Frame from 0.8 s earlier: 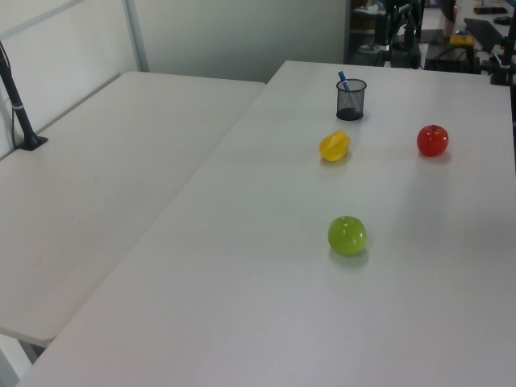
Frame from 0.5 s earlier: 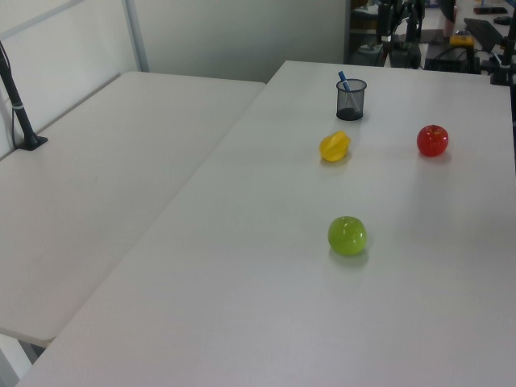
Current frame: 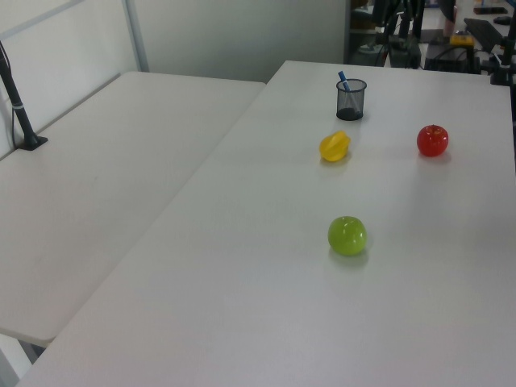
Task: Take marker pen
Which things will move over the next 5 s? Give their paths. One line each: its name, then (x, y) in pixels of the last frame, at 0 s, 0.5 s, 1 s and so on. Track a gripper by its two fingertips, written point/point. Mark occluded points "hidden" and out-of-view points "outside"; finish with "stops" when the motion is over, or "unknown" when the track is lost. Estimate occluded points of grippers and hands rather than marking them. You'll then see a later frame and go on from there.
blue and white marker pen: (349, 92) (349, 92) (349, 92) (349, 92) (349, 92) (349, 92) (349, 92) (349, 92) (351, 92) (353, 92) (351, 80)
gripper: (400, 38)/(379, 44) (380, 41)/(359, 46) (371, 40)/(350, 44) (367, 32)/(345, 35) (359, 39)/(337, 43) (355, 52)/(335, 57) (355, 64)/(338, 70) (351, 69)/(341, 74) (350, 71)/(341, 74) (347, 72)/(343, 74) (346, 64)/(341, 65)

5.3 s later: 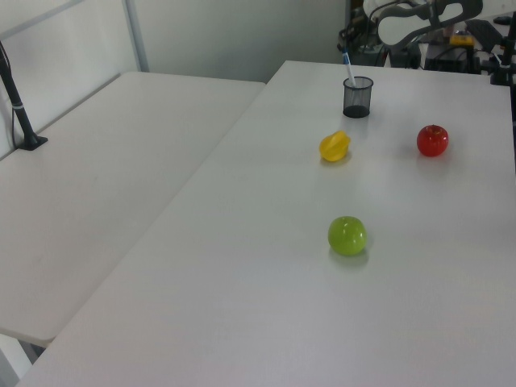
blue and white marker pen: (349, 68) (344, 38) (338, 48) (367, 85) (389, 126) (393, 161) (392, 186) (391, 192) (389, 197) stops
gripper: (344, 44)/(340, 45) (341, 9)/(337, 10) (333, 23)/(329, 23) (348, 66)/(344, 67) (361, 113)/(359, 115) (366, 157)/(365, 160) (365, 183)/(364, 187) (364, 186)/(364, 191) (364, 183)/(363, 192) (360, 140)/(349, 157) (379, 90)/(362, 106)

